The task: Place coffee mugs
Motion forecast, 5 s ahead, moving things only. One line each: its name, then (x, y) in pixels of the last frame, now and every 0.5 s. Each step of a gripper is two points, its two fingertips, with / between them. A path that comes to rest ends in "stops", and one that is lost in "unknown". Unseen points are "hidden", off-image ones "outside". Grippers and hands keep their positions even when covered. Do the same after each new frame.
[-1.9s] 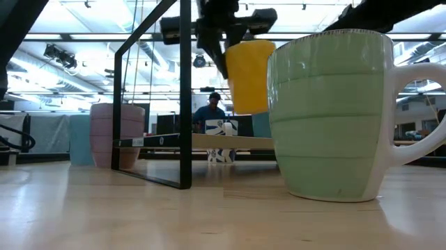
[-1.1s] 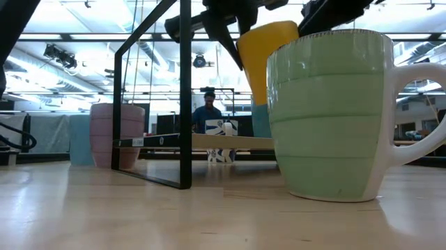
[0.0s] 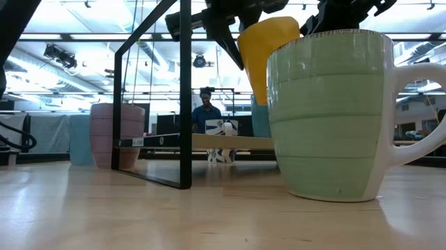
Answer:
yellow mug: (273, 62) (273, 63) (272, 64) (274, 61) (275, 62) (270, 66) (261, 72) (260, 79) (272, 89) (284, 99) (285, 107)
robot's left gripper: (251, 67)/(244, 70) (257, 66)/(239, 72) (251, 49)/(231, 55) (220, 49)/(202, 49) (202, 52)/(196, 50) (213, 60)/(211, 60) (223, 58)/(224, 58) (223, 58)/(225, 57) (223, 59)/(224, 58) stops
robot's right gripper: (300, 52)/(297, 54) (299, 52)/(296, 54) (298, 51)/(296, 53) (300, 50)/(298, 52) (305, 48)/(303, 51) (301, 57)/(300, 59) (293, 56)/(295, 58) (282, 72)/(284, 74) (306, 88)/(309, 89) (319, 97)/(323, 97) (310, 100)/(314, 101)

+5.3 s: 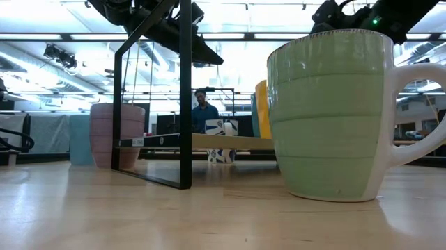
blue and white leaf-patterned mug: (222, 141) (222, 141) (222, 141) (222, 141) (222, 141) (222, 141) (222, 141) (221, 141) (215, 141) stops
robot's left gripper: (222, 62)/(223, 61) (221, 65)/(222, 64) (223, 63)/(223, 62) (224, 61)/(225, 60) (221, 68)/(223, 67) (222, 89)/(224, 88) (228, 107)/(232, 107) (231, 114)/(237, 113) (228, 129)/(233, 130) (212, 125)/(212, 127) (216, 121)/(215, 123)
robot's right gripper: (309, 101)/(312, 102) (313, 106)/(317, 107) (311, 107)/(320, 110) (307, 99)/(317, 104) (310, 77)/(321, 90) (329, 32)/(328, 54) (335, 6)/(328, 23) (334, 21)/(330, 32) (334, 28)/(331, 39) (335, 24)/(331, 37) (335, 23)/(331, 36)

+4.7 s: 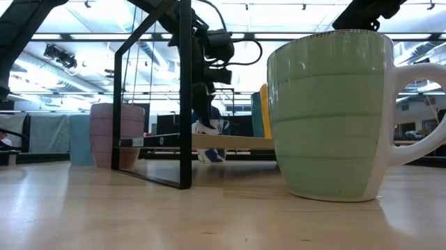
blue and white leaf-patterned mug: (212, 141) (212, 141) (213, 141) (206, 129) (214, 107) (229, 109) (239, 109) (243, 110) (246, 112) stops
robot's left gripper: (210, 124)/(208, 125) (220, 125)/(220, 125) (217, 129)/(217, 130) (204, 122)/(203, 122) (194, 92)/(193, 92) (216, 101)/(214, 101) (226, 98)/(223, 99) (227, 98)/(223, 100) (233, 96)/(225, 99) (234, 87)/(227, 90) (215, 67)/(211, 69)
robot's right gripper: (334, 23)/(331, 36) (335, 23)/(331, 36) (336, 21)/(332, 36) (342, 17)/(335, 32) (348, 15)/(341, 30) (347, 17)/(340, 33) (347, 16)/(340, 31) (345, 9)/(338, 27) stops

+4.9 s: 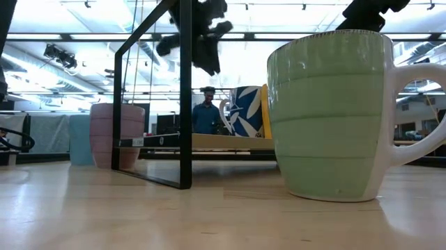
light blue mug: (88, 140) (88, 140) (88, 140) (88, 140) (88, 140) (89, 140) (94, 138) (113, 125) (140, 103) (167, 89) (181, 95)
robot's left gripper: (220, 73)/(215, 75) (187, 63)/(185, 62) (156, 78)/(157, 77) (138, 77)/(138, 75) (103, 104)/(102, 102) (87, 118)/(81, 120) (92, 128)/(86, 129) (95, 125)/(95, 126) (144, 80)/(144, 79) (173, 71)/(173, 70) (203, 63)/(204, 61)
robot's right gripper: (345, 11)/(338, 28) (331, 19)/(328, 26) (336, 17)/(330, 26) (351, 1)/(339, 16) outside/(341, 12) outside/(337, 6) outside/(329, 6) outside/(320, 11) (322, 7)/(315, 19) stops

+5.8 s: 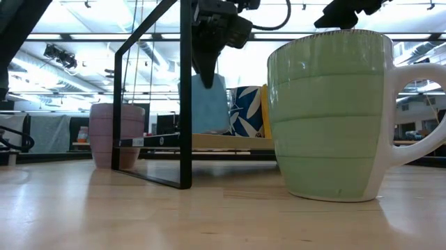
light blue mug: (205, 104) (207, 105) (209, 106) (211, 108) stops
robot's left gripper: (207, 88)/(208, 87) (210, 88)/(211, 88) (211, 94)/(212, 93) (213, 95)/(214, 93) (205, 81)/(207, 77) (166, 69)/(166, 66) (107, 70)/(106, 67) (90, 93)/(89, 91) (154, 58)/(154, 57) (165, 48)/(166, 47) (159, 32)/(160, 27)
robot's right gripper: (324, 8)/(316, 22) (325, 7)/(316, 21) (326, 8)/(317, 22) (326, 8)/(317, 23) (328, 11)/(319, 25) (330, 17)/(320, 30) (328, 15)/(319, 29) (325, 20)/(316, 33) (305, 16)/(299, 30) (308, 4)/(304, 24) outside/(330, 22)

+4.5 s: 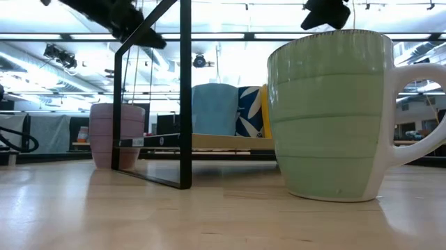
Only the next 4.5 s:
green mug with white handle: (337, 115) (337, 115) (337, 115) (337, 115) (337, 115) (337, 115) (337, 115) (335, 115) (330, 115) (325, 115)
robot's left gripper: (165, 48)/(166, 47) (159, 32)/(160, 27) (159, 30)/(160, 26) (160, 30)/(160, 25) (160, 30)/(160, 28) (162, 24)/(162, 21) stops
robot's right gripper: (308, 4)/(304, 24) outside/(330, 22) outside/(380, 28) outside/(428, 20) outside outside outside (432, 55)/(424, 87) (407, 104)/(404, 125) (408, 132)/(407, 140)

